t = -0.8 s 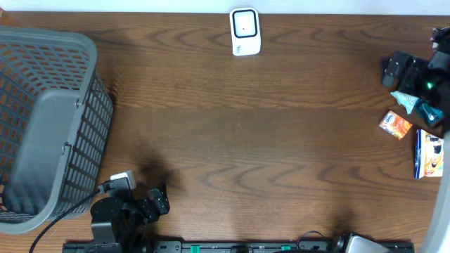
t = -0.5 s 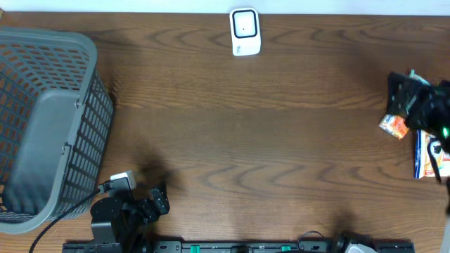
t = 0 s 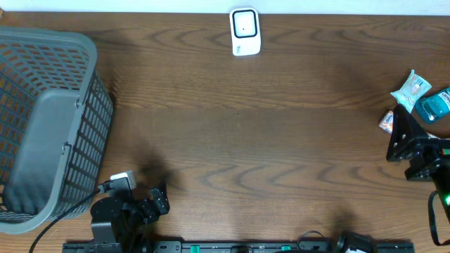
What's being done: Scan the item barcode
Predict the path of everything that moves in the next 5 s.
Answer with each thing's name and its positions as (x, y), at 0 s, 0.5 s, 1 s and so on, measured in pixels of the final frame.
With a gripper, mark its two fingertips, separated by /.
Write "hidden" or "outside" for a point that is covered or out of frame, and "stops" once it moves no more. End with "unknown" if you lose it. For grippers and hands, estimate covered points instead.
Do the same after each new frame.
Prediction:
robot's left gripper: (132, 188)/(164, 182) (132, 188)/(164, 182) (132, 188)/(164, 182) (132, 188)/(164, 182) (132, 188)/(164, 182) (132, 188)/(164, 182) (132, 188)/(164, 182) (132, 188)/(164, 182) (124, 152)/(158, 149) (123, 143)/(159, 143) (121, 143)/(158, 144)
robot's right gripper: (399, 106)/outside (376, 144)/(436, 138) (363, 154)/(422, 141) (346, 156)/(398, 138) (330, 143)/(373, 130) (331, 137)/(369, 136) (329, 142)/(365, 144) stops

